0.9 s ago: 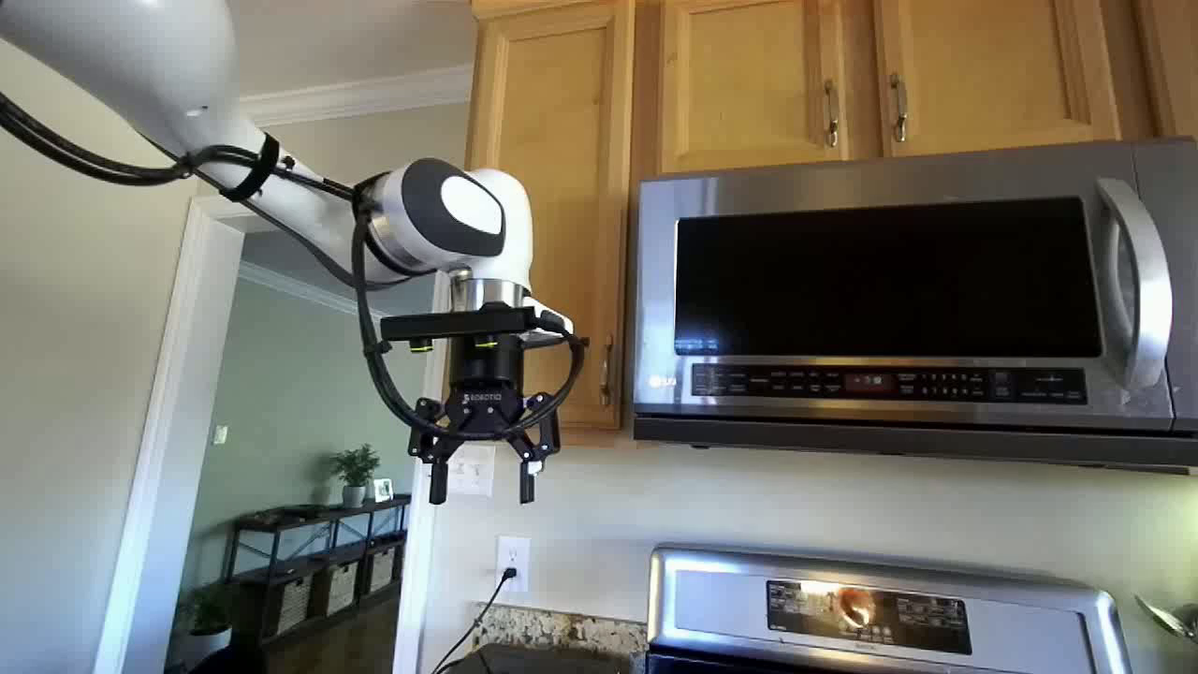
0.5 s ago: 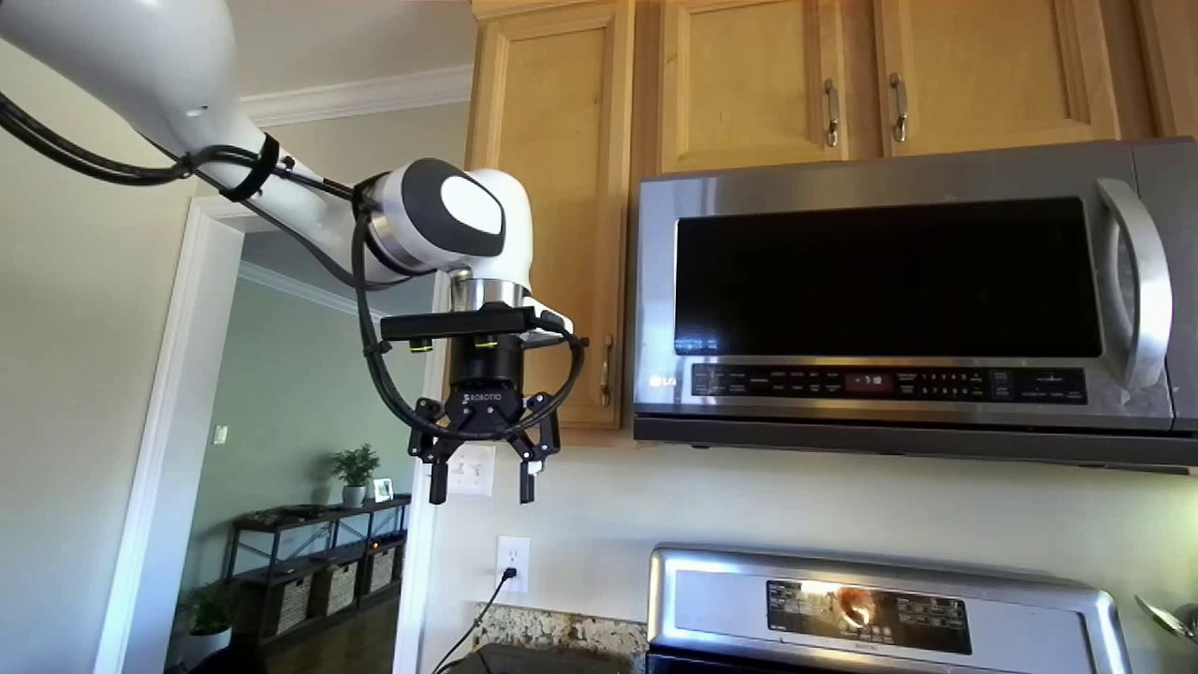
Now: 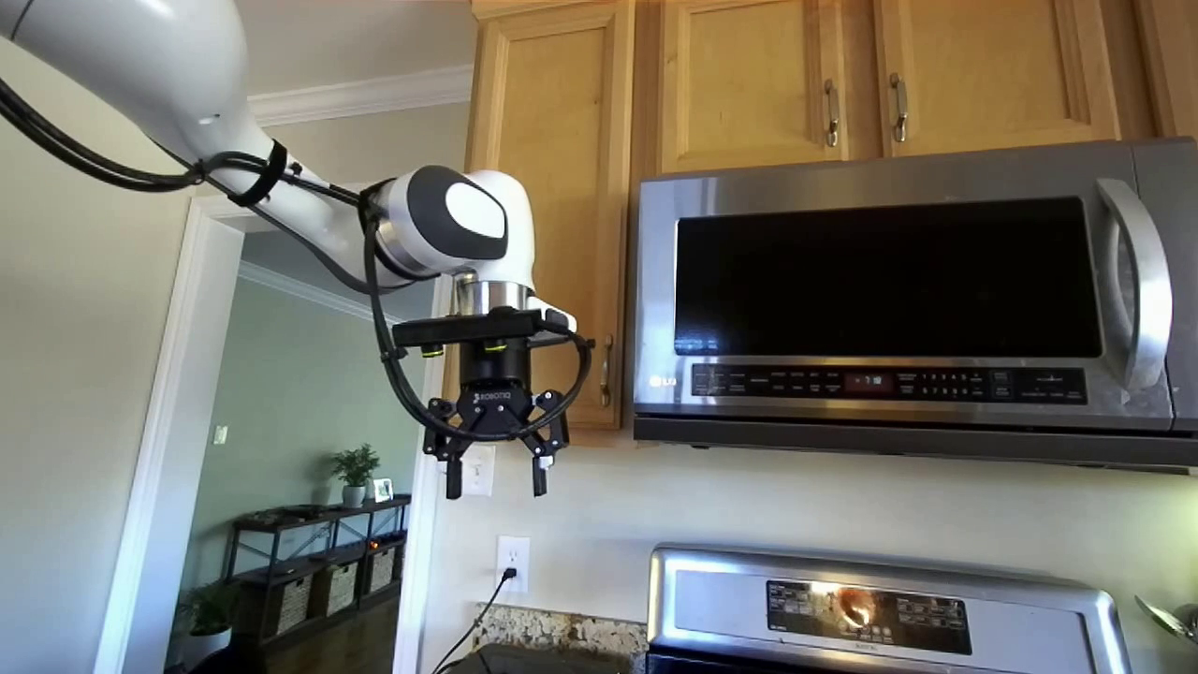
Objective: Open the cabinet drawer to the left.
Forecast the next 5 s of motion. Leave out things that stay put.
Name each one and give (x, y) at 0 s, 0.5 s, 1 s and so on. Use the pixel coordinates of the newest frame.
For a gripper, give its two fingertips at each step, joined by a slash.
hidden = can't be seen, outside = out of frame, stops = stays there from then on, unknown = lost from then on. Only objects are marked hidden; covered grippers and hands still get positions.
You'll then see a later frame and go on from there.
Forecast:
gripper: (538, 496)/(459, 500) (590, 438)/(526, 449) (599, 408)/(545, 422) (600, 407)/(546, 421) (606, 383)/(555, 400) (614, 363)/(566, 383) (619, 370)/(588, 384) (615, 376)/(600, 382) (613, 376)/(600, 382) (604, 375)/(590, 382) (568, 381)/(553, 389)

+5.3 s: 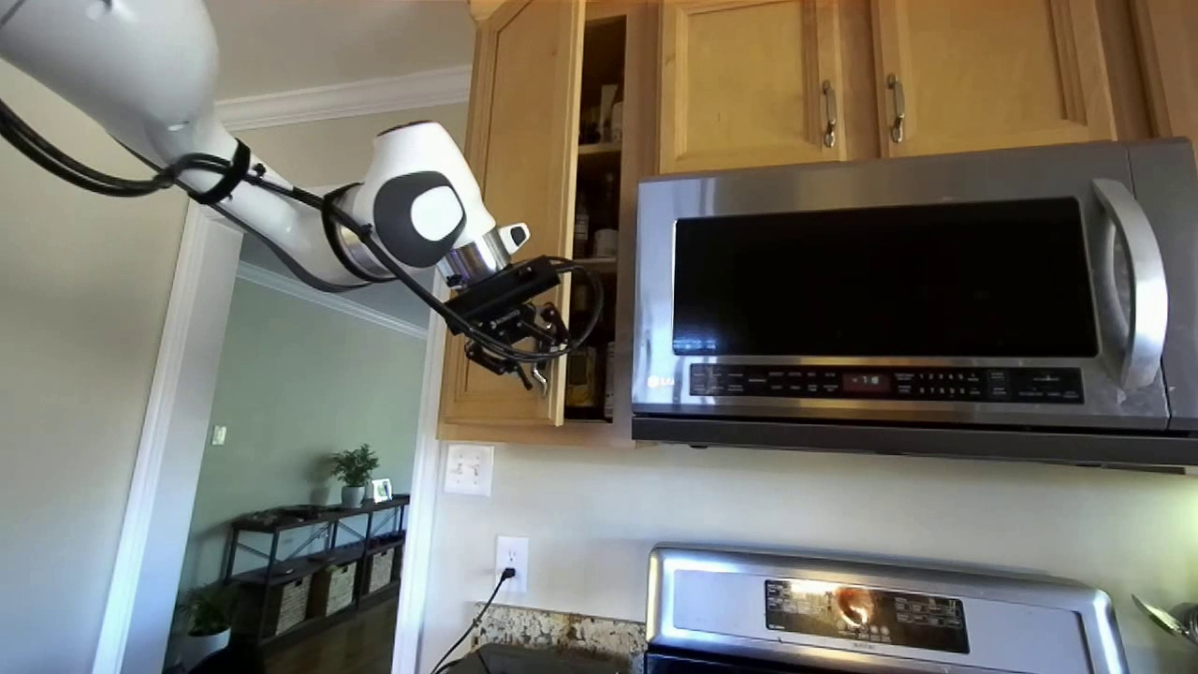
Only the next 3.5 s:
wooden cabinet door: (518, 200) (484, 190) (441, 185) (427, 185) (420, 186) (408, 189) (397, 191) (391, 193)
gripper: (545, 378)/(529, 386) (464, 371)/(447, 380) (363, 376)/(305, 399) (370, 360)/(290, 388) (424, 344)/(344, 372) (474, 375)/(409, 395) (488, 397)/(428, 410) (485, 422)/(425, 432)

